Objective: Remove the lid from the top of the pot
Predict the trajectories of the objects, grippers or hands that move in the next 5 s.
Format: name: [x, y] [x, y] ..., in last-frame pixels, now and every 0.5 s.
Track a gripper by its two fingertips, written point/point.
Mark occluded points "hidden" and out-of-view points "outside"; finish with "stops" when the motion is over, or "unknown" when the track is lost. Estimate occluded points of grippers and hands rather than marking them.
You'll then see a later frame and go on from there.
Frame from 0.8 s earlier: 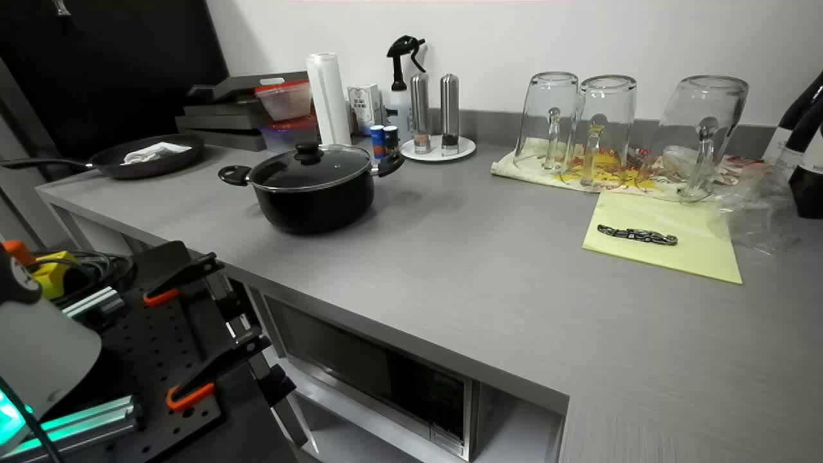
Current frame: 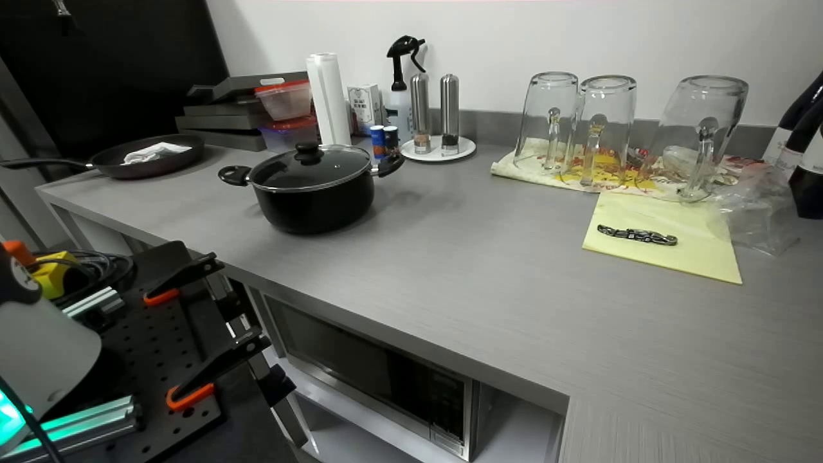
glass pot lid with black knob: [310, 166] [310, 166] [310, 166] [310, 166] [310, 166] [310, 166] [310, 166] [310, 166] [309, 165] [315, 158] [346, 147]
gripper: outside outside/[297, 12] [346, 42]/[301, 51] [337, 74]/[291, 76] [340, 104]/[295, 104] [332, 125]/[289, 123] [324, 140]/[281, 138] [324, 149]/[285, 147] [319, 151]/[296, 149] [322, 141]/[300, 141] [343, 119]/[320, 119]

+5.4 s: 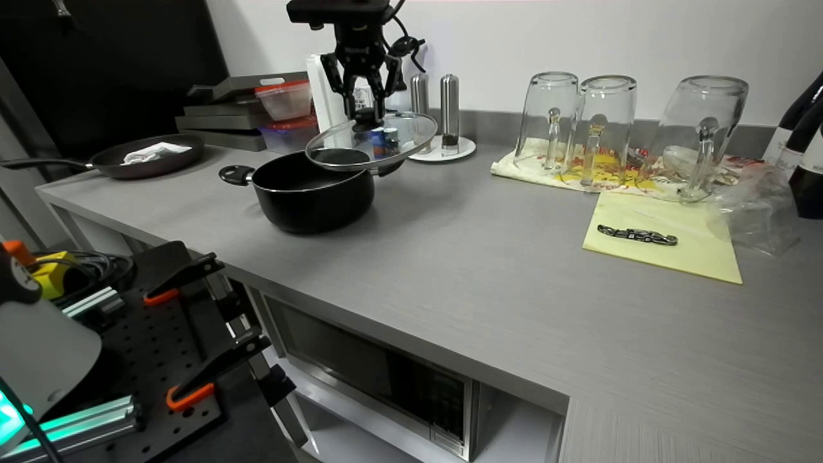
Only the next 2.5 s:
glass pot lid with black knob: [372, 139] [413, 158] [427, 193] [439, 229] [433, 245] [433, 247]
gripper: [377, 121]/[354, 119] [421, 140]/[397, 134] [442, 182]/[419, 171] [444, 215]/[425, 204] [437, 233]/[419, 222] [442, 231]/[419, 217]

